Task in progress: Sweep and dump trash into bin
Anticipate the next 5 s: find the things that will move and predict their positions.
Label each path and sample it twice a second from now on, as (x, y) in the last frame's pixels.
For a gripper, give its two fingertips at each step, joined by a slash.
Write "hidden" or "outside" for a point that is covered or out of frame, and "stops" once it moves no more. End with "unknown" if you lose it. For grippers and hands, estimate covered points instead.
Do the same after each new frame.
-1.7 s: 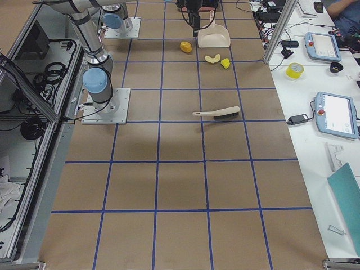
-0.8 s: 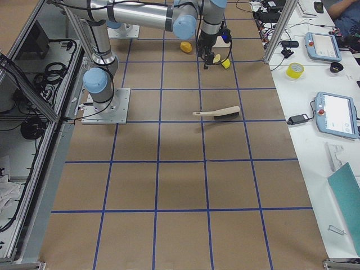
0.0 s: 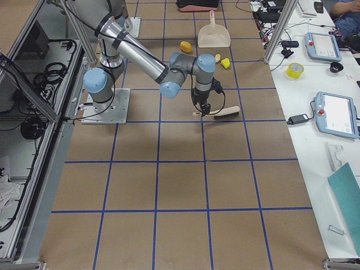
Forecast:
beige hand brush with black bristles: (219, 113) (220, 106) (221, 100) (220, 91) (216, 77) (212, 63) (210, 49) (210, 36) (208, 38) (206, 41) (198, 45)
beige dustpan: (214, 35) (214, 35) (214, 35) (214, 35) (214, 35) (214, 35) (215, 35) (216, 34) (210, 32) (203, 30) (196, 30)
pale yellow curved peel: (213, 59) (213, 59) (213, 59) (213, 59) (213, 57) (214, 55) hidden hidden hidden (195, 30) (191, 30)
yellow sponge piece: (226, 63) (226, 63) (226, 63) (225, 62) (225, 58) (225, 54) hidden hidden hidden (205, 31) (201, 31)
robot's left gripper: outside (211, 2)/(201, 6) (217, 6)/(206, 8) (219, 14)/(208, 15) (218, 17)/(208, 18) (217, 19)/(208, 19) (214, 20)/(210, 20) (214, 19)/(211, 20) (214, 18)/(210, 18) (206, 16)/(202, 16) (195, 13)/(191, 12)
robot's right gripper: (195, 105)/(203, 116) (196, 109)/(202, 117) (199, 111)/(201, 114) (201, 87)/(202, 91) (199, 72)/(201, 75) (194, 62)/(195, 64) (191, 47)/(191, 49) (190, 35)/(191, 37) (192, 31)/(193, 34) (189, 34)/(189, 36) (175, 44)/(175, 46)

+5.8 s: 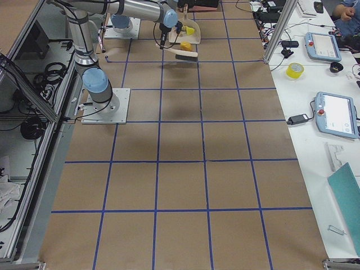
beige hand brush with black bristles: (181, 53) (182, 42) (184, 34) (187, 35) (198, 45) (209, 54) (202, 53) (185, 46) (180, 42) (181, 38) (182, 35)
orange potato-like lump: (186, 47) (184, 37) (182, 29) (181, 30) (184, 38) (186, 46) (187, 45) (188, 40) (187, 36) (186, 32) (185, 29)
robot's right gripper: (162, 47)/(162, 49) (163, 42)/(164, 45) (166, 31)/(167, 33) (167, 32)/(168, 34) (176, 33)/(176, 35) (191, 48)/(191, 50) (178, 54)/(178, 56) (162, 45)/(162, 47) (162, 33)/(163, 36) stops

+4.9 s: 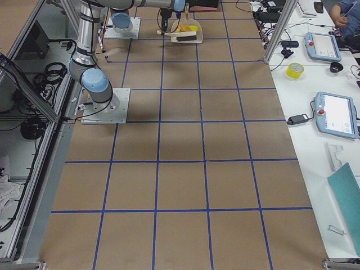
beige hand brush with black bristles: (181, 35) (185, 35) (199, 52) (213, 72) (223, 91) (222, 110) (221, 113) (219, 114) stops
robot's left gripper: (189, 13)/(185, 13) (190, 12)/(186, 12) (191, 7)/(188, 7) outside outside outside outside outside outside outside outside
robot's right gripper: (163, 33)/(163, 36) (166, 34)/(166, 36) (185, 41)/(185, 43) (198, 61)/(198, 64) (202, 91)/(202, 94) (200, 109)/(200, 113) (197, 112)/(197, 115) (197, 113)/(198, 117) (202, 103)/(204, 115) (202, 78)/(204, 90) (198, 41)/(198, 53)

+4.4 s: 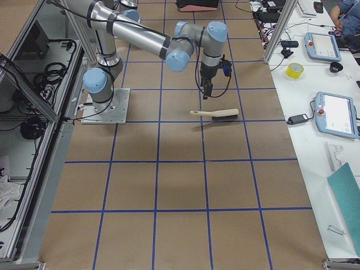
beige dustpan: hidden hidden (223, 1) (224, 14) (222, 21) (220, 28) (218, 35) stops
robot's left gripper: outside outside outside (219, 0)/(215, 1) (218, 16)/(214, 17) (217, 21)/(213, 21) (218, 20)/(210, 20) (218, 14)/(208, 14) (214, 1)/(204, 3) outside outside
robot's right gripper: (203, 87)/(205, 99) (199, 50)/(200, 62) (192, 27)/(191, 37) (189, 24)/(188, 34) stops

